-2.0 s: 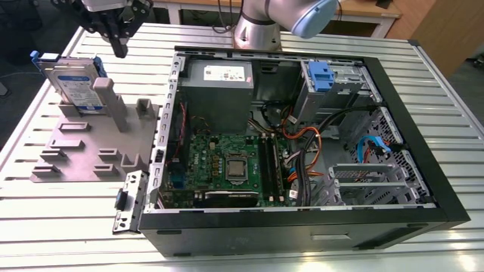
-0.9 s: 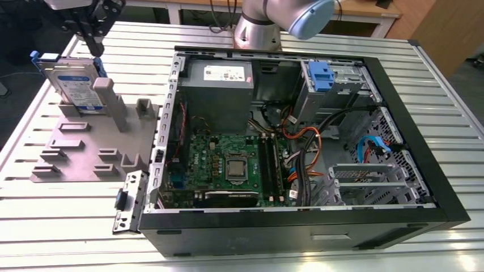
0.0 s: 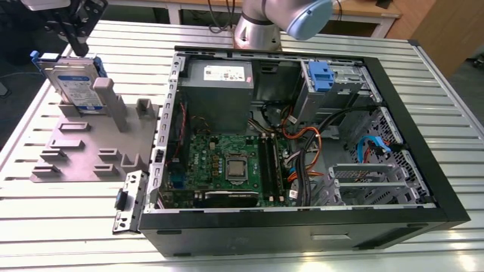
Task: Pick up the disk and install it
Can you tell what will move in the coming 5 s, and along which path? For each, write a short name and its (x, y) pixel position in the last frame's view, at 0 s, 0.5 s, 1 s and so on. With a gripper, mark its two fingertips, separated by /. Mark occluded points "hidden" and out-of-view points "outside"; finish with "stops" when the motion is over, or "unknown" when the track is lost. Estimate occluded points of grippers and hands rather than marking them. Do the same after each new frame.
gripper: (83, 53)/(83, 53) (74, 52)/(73, 52) (61, 52)/(61, 52) (52, 51)/(52, 51) (46, 51)/(46, 51) stops

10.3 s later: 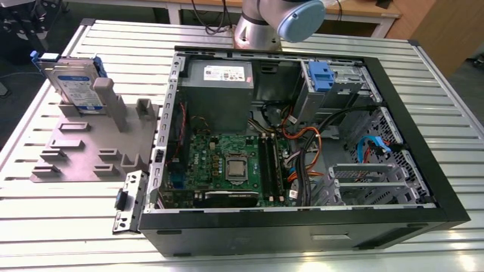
gripper: (44, 49)/(43, 49) (44, 49)/(43, 49) (43, 49)/(43, 49) (43, 49)/(43, 49) (46, 50)/(46, 50) (47, 50)/(46, 50) (47, 51)/(46, 51) (47, 51)/(46, 52) (53, 50)/(40, 54) (57, 48)/(35, 55) (56, 48)/(35, 56)

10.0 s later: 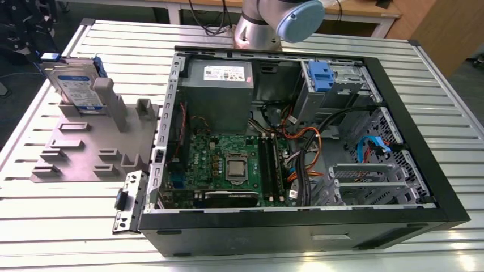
gripper: (53, 49)/(38, 61) (52, 50)/(38, 62) (52, 50)/(38, 62) (52, 50)/(38, 62) (52, 50)/(38, 62) (51, 50)/(39, 62) (52, 50)/(40, 62) (52, 50)/(41, 62) (52, 52)/(43, 64) (53, 54)/(44, 66) (54, 56)/(45, 69)

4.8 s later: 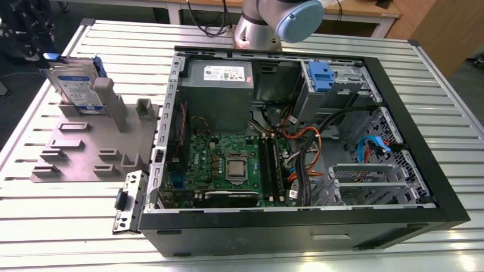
gripper: (54, 55)/(44, 67) (56, 58)/(47, 71) (58, 61)/(49, 73) (58, 61)/(49, 73) (58, 61)/(49, 73) (58, 61)/(49, 73) (58, 61)/(49, 74) (58, 63)/(49, 76) stops

